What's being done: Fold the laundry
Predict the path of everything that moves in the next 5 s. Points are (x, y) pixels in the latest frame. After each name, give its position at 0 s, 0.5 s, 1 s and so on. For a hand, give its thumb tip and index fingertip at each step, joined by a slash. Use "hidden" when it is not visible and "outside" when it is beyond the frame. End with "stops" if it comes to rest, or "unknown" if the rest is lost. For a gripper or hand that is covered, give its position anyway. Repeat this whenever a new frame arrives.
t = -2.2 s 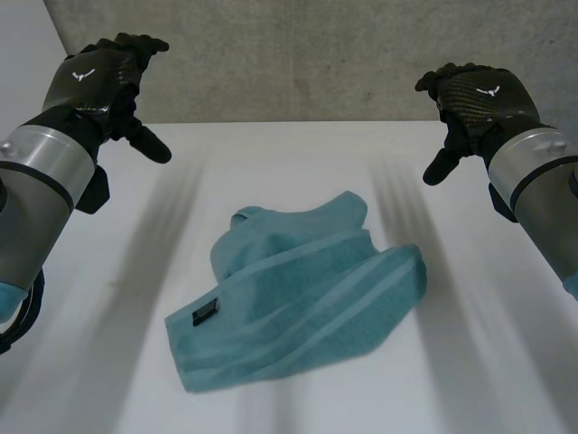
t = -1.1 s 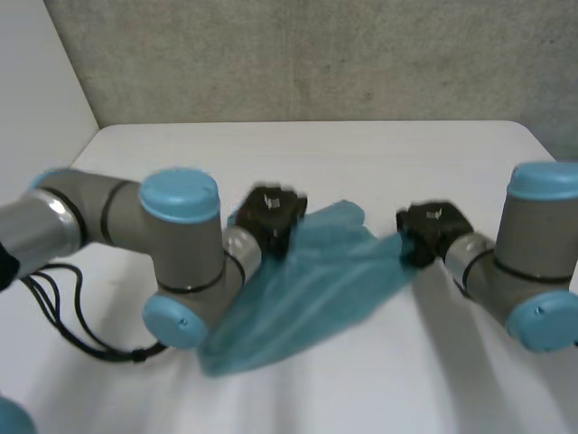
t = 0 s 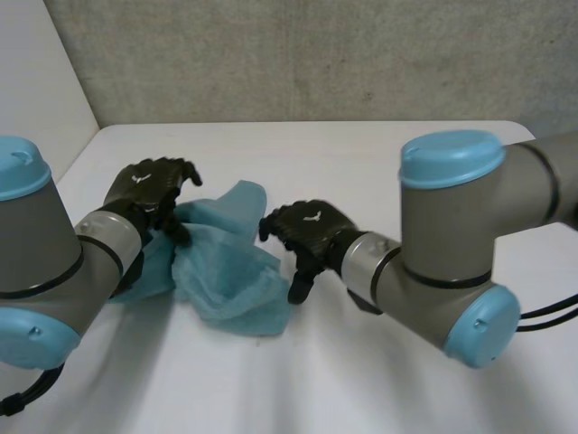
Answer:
teal towel: (203, 262) (201, 286) (197, 289) (230, 178) (266, 149) (302, 120) (321, 137) (328, 186) (336, 234) (339, 256) (342, 249)
left hand: (187, 242)/(199, 184) (261, 270)/(294, 215) (269, 288)/(284, 259) (238, 122)/(269, 45) (194, 89)/(214, 32) (149, 57)/(159, 19) (133, 64)/(139, 34) (137, 99)/(143, 68) (140, 134)/(147, 102) (136, 155)/(142, 126) (134, 170)/(141, 140)
right hand: (295, 300)/(263, 238) (392, 252)/(368, 188) (408, 277)/(384, 214) (379, 235)/(352, 167) (397, 174)/(372, 113) (414, 113)/(392, 60) (432, 140)/(409, 85) (449, 225)/(423, 162) (467, 310)/(437, 240) (481, 342)/(456, 288) (497, 296)/(484, 268)

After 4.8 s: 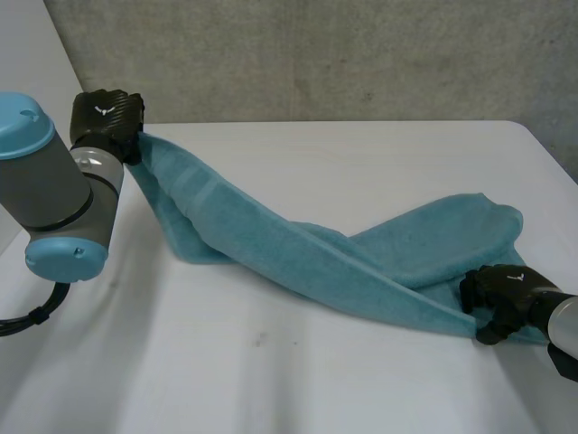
teal towel: (339, 257) (348, 238) (315, 153) (295, 106) (318, 187) (312, 188) (284, 172) (270, 175) (274, 184) (285, 189) (291, 193)
left hand: (135, 162)/(141, 132) (134, 182)/(141, 152) (136, 128)/(144, 93) (138, 105)/(148, 67) (137, 174)/(147, 143) (107, 125)/(119, 96) (82, 66)/(97, 33) (74, 61)/(88, 29) (78, 84)/(90, 56) (82, 102)/(94, 76) (83, 108)/(94, 82)
right hand: (482, 338)/(468, 308) (520, 232)/(509, 208) (507, 162)/(497, 133) (489, 135)/(480, 102) (461, 256)/(453, 221) (464, 265)/(462, 217) (447, 267)/(444, 216) (448, 268)/(441, 224) (460, 256)/(452, 224) (470, 235)/(465, 215) (473, 253)/(466, 230)

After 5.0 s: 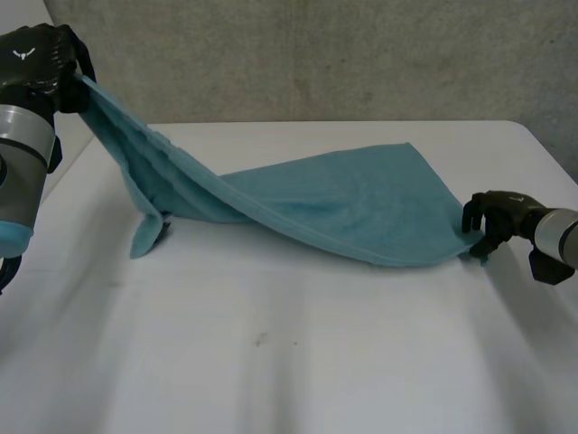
teal towel: (291, 193) (292, 194) (292, 196) (301, 145) (320, 132) (332, 134) (308, 121) (312, 193) (312, 218) (308, 209) (306, 204)
left hand: (83, 108)/(94, 82) (88, 109)/(98, 84) (90, 114)/(100, 90) outside outside (98, 16)/(111, 9) (110, 103)/(119, 72) (107, 198)/(116, 173) (96, 211)/(105, 181) (106, 193)/(114, 162) (126, 184)/(133, 131)
right hand: (473, 253)/(466, 230) (480, 278)/(464, 237) (476, 259)/(470, 231) outside outside outside (503, 130)/(489, 99) (506, 222)/(494, 205) (517, 219)/(501, 197) (497, 188)/(482, 157) (480, 172)/(464, 124)

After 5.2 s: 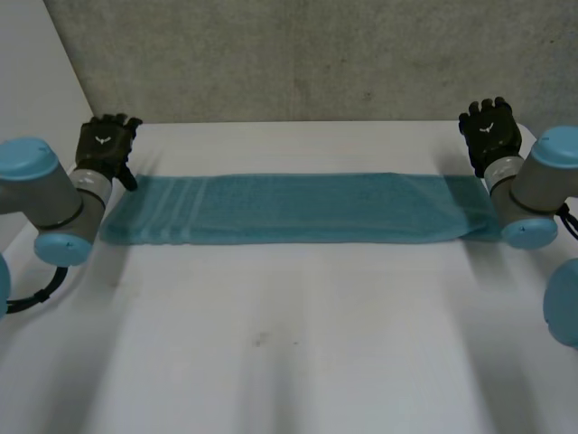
teal towel: (307, 209) (307, 209) (308, 208) (316, 210) (330, 214) (297, 222) (297, 222) (297, 222) (308, 223) (372, 235) (342, 240)
left hand: (134, 188)/(140, 121) (132, 178)/(140, 95) (144, 190)/(153, 105) (138, 192)/(148, 107) (126, 193)/(135, 105) (135, 210)/(145, 124) (223, 220)/(245, 143) (217, 231)/(241, 157) (213, 230)/(238, 153) (204, 230)/(229, 145) (261, 216)/(283, 129)
right hand: (480, 175)/(462, 118) (502, 193)/(491, 139) (508, 225)/(501, 197) (459, 194)/(446, 165) (379, 136)/(354, 89) (257, 244)/(222, 205) (376, 236)/(363, 171) (392, 251)/(387, 214) (406, 243)/(401, 219) (449, 187)/(436, 157) (364, 218)/(342, 151)

